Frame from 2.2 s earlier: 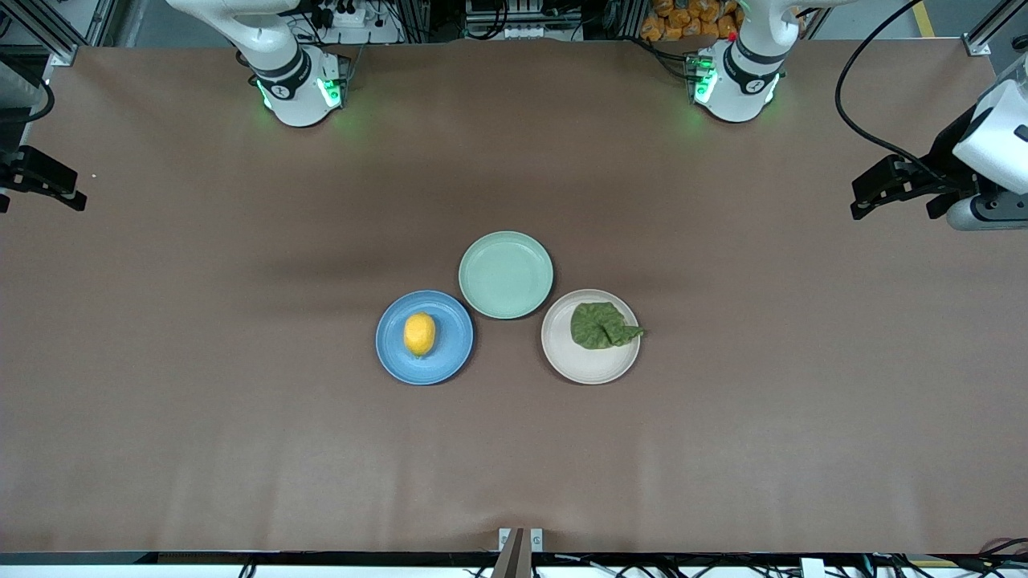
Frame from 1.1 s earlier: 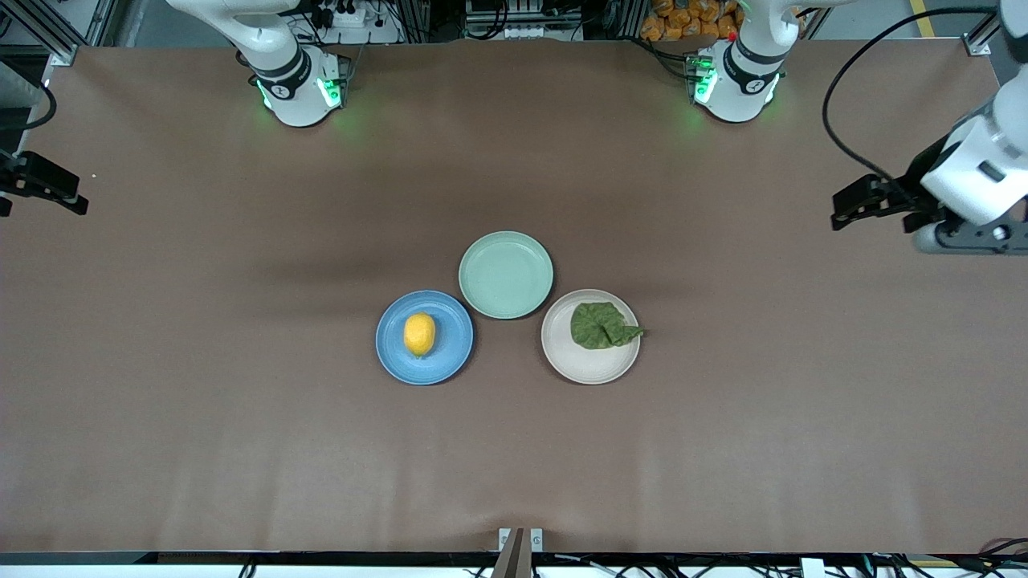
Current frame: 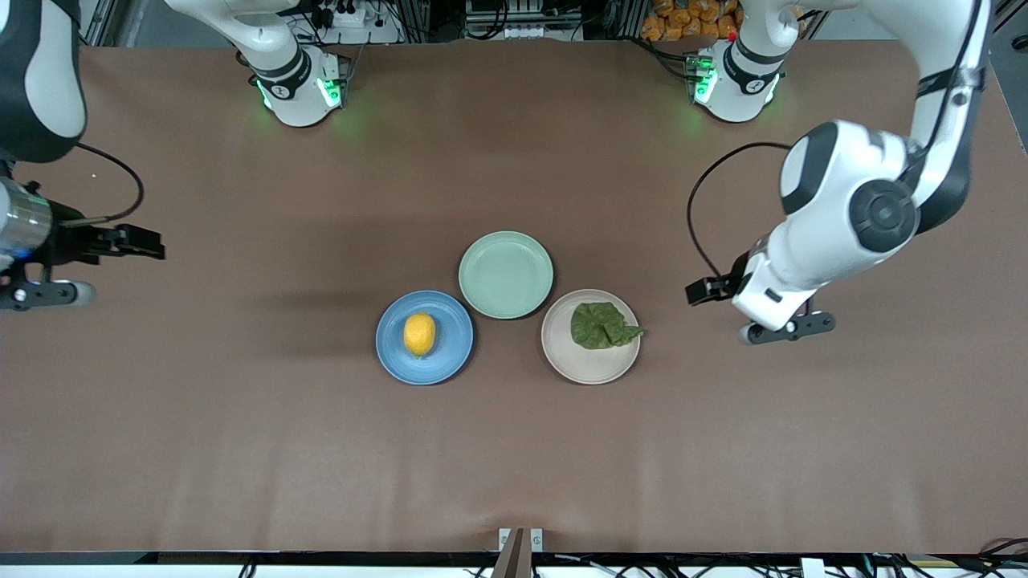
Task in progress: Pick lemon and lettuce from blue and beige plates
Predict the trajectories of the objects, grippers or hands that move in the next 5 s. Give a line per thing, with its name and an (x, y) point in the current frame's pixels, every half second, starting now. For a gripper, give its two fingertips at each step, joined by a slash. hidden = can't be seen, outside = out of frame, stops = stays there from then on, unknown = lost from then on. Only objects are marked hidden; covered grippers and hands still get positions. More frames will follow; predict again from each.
green lettuce leaf: (604, 326) (604, 326) (604, 326) (604, 326) (604, 326) (604, 326) (603, 326) (600, 327) (602, 328) (610, 329) (631, 329)
robot's left gripper: (694, 302)/(742, 293) (644, 323)/(687, 308) (612, 340)/(651, 319) (597, 345)/(634, 324) (583, 345)/(618, 325) (584, 345)/(620, 326) (587, 344)/(614, 328) (597, 340)/(599, 338) (598, 346)/(600, 345) (615, 345)/(616, 344) (641, 345)/(643, 344)
robot's right gripper: (103, 259)/(163, 253) (160, 292)/(214, 286) (178, 297)/(232, 292) (233, 312)/(283, 313) (281, 326)/(329, 332) (331, 338)/(376, 347) (367, 337)/(409, 347) (381, 338)/(422, 347) (395, 334)/(435, 343) (400, 330)/(440, 338) (403, 328)/(440, 335)

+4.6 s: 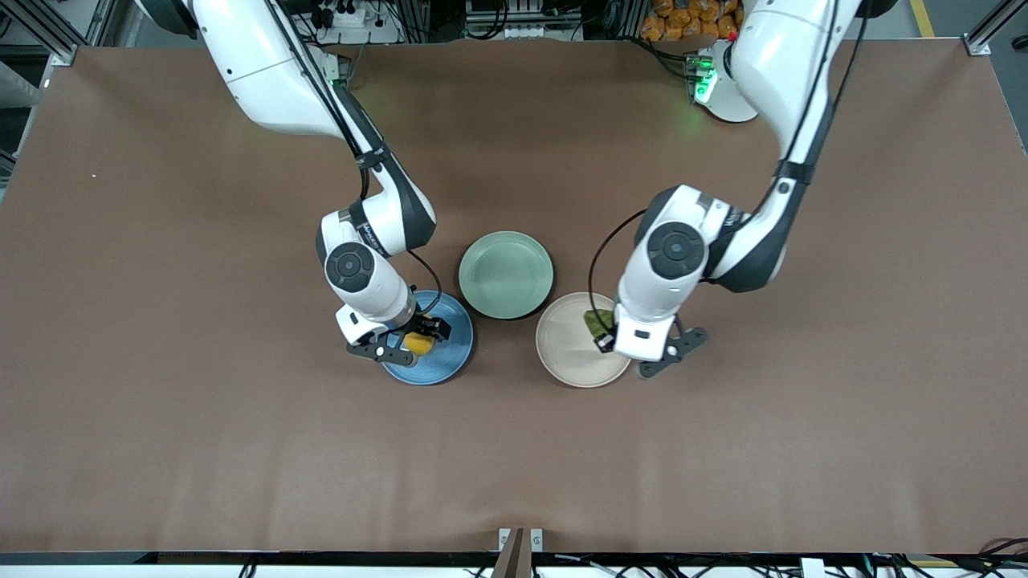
yellow lemon: (418, 337) (418, 336) (418, 336) (410, 336) (369, 333) (327, 331) (286, 332) (252, 331) (220, 324) (223, 316) (241, 318)
green lettuce leaf: (610, 329) (633, 329) (671, 334) (720, 345) (740, 346) (752, 351) (731, 368) stops
robot's left gripper: (620, 345)/(622, 344) (644, 345)/(645, 344) (679, 351)/(681, 350) (730, 364)/(732, 363) (768, 366)/(770, 365) (758, 366)/(764, 364) (741, 364)/(777, 354) (755, 327)/(800, 314) (761, 294)/(807, 283) (778, 282)/(828, 272) (807, 274)/(866, 265)
robot's right gripper: (400, 329)/(440, 337) (403, 328)/(439, 335) (409, 330)/(435, 336) (402, 328)/(428, 334) (368, 330)/(396, 335) (319, 328)/(348, 332) (272, 329)/(302, 331) (241, 330)/(272, 331) (202, 318)/(232, 317) (213, 314)/(241, 312) (231, 315)/(258, 313)

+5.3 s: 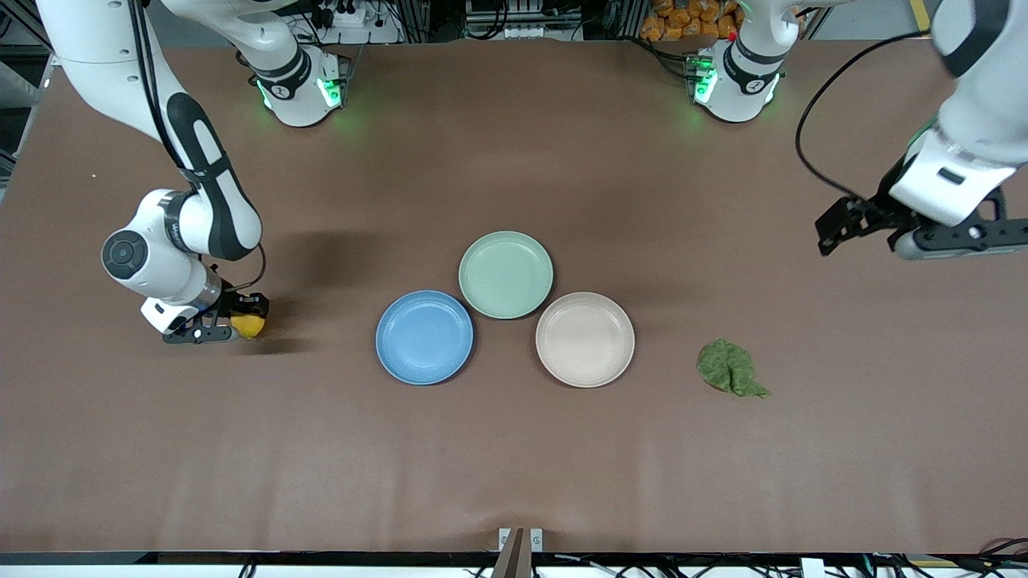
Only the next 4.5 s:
robot's left gripper: (824, 251)/(887, 246) (848, 201)/(917, 198) (863, 194)/(933, 192) (872, 193)/(943, 191) stops
robot's right gripper: (236, 316)/(263, 314) (224, 313)/(265, 310) (186, 305)/(230, 301) (146, 295)/(191, 292) (104, 277)/(157, 273) (70, 254)/(131, 249) (30, 243)/(100, 237) (0, 223)/(75, 216) (19, 213)/(92, 205) (50, 202)/(118, 195)

